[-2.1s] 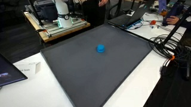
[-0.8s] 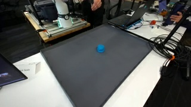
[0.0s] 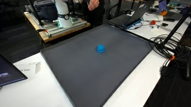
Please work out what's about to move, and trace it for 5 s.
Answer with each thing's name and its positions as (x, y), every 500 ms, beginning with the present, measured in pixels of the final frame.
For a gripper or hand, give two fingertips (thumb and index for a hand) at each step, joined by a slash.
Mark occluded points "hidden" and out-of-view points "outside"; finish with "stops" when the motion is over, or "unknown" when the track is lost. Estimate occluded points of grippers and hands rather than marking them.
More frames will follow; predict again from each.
thin stick with black handle: hidden hidden hidden (87, 5) (92, 1) hidden hidden (100, 1) (106, 5) (111, 15) (113, 26)
dark purple bottle: hidden hidden hidden hidden hidden hidden hidden (189, 10) (185, 13) (181, 16) (181, 17)
standing person's hand, right: (89, 4)/(89, 9) (89, 4)/(89, 9) (90, 5)/(90, 9) (92, 6)/(91, 9) (107, 8)/(107, 11) (107, 4)/(107, 6) (112, 3)/(113, 6) (106, 3)/(107, 6) (110, 1)/(111, 4) outside outside
gripper: (83, 0)/outside (83, 1)/outside (85, 2)/outside (86, 2)/(87, 1) outside outside outside outside outside (112, 11)/(113, 11) (115, 23)/(116, 23)

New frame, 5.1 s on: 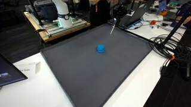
thin stick with black handle: (114, 27) (114, 33) (114, 37) (115, 40) (114, 42) (115, 43) (116, 42) (114, 42) (110, 44) (106, 45) (103, 45)
standing person's hand, right: outside outside (108, 2)/(111, 4) (109, 4)/(113, 5) (108, 4)/(111, 6) (106, 4)/(109, 6) (104, 4)/(107, 7) (99, 5)/(102, 9) (94, 5)/(96, 9) (90, 5)/(92, 9) outside
seated person's hand: (183, 16)/(177, 18) (182, 16)/(176, 18) outside (172, 12)/(168, 14) stops
gripper: (115, 24)/(116, 24) (115, 31)/(116, 31) (116, 36)/(116, 36) (116, 39)/(117, 39) (116, 41)/(116, 41) (116, 42)/(117, 43) (117, 41)/(118, 41) (116, 40)/(117, 40) (110, 42)/(111, 42) (105, 44)/(107, 44) (102, 45)/(104, 45)

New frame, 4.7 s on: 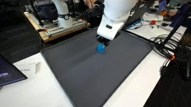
thin stick with black handle: (105, 45) (102, 45) (100, 44) (96, 44) (92, 43) (88, 44) (87, 43) (89, 45) (90, 41) (92, 38) (94, 35)
standing person's hand, right: (89, 4)/(91, 8) outside outside outside (106, 1)/(107, 4) (106, 1)/(107, 4) (107, 2)/(108, 4) (107, 2)/(108, 5) stops
gripper: (104, 44)/(105, 44) (101, 45)/(103, 45) (98, 44)/(99, 43) (94, 43)/(95, 42) (89, 43)/(91, 42) (85, 43)/(87, 42) (85, 42)/(86, 41) (87, 45)/(88, 44) (88, 44)/(89, 43) (89, 38)/(91, 37) (92, 33)/(94, 32)

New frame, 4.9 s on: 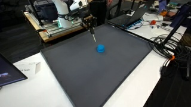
thin stick with black handle: (93, 35) (95, 33) (96, 32) (99, 30) (102, 28) (105, 27) (108, 30) (111, 33) (111, 34) (111, 36) (109, 34)
gripper: (92, 34)/(93, 33) (93, 31)/(95, 30) (94, 30)/(96, 30) (100, 27)/(101, 26) (102, 25)/(103, 25) (106, 24)/(107, 24) (109, 27)/(110, 27) (114, 31)/(115, 32) (115, 34)/(116, 34) (112, 35)/(113, 35) (110, 33)/(111, 32)

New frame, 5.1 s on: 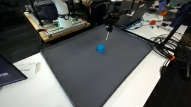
thin stick with black handle: (108, 33) (104, 31) (102, 34) (102, 38) (102, 40) (102, 41) (102, 43) (102, 45) (102, 45) (102, 44) (102, 41)
gripper: (108, 31)/(110, 31) (105, 29)/(106, 28) (102, 33)/(104, 32) (102, 37)/(103, 36) (102, 38)/(104, 38) (102, 39)/(103, 39) (102, 41)/(103, 41) (102, 43)/(103, 43) (102, 43)/(103, 43) (102, 43)/(103, 43) (102, 41)/(104, 41)

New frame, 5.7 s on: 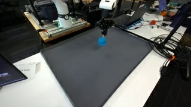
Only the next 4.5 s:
blue play dough lump: (102, 41) (103, 39) (104, 37) (104, 36) (103, 36) (102, 37) stops
thin stick with black handle: (103, 37) (104, 33) (105, 31) (105, 30) (104, 30) stops
gripper: (103, 34)/(105, 34) (104, 31)/(105, 31) (105, 29)/(106, 29) stops

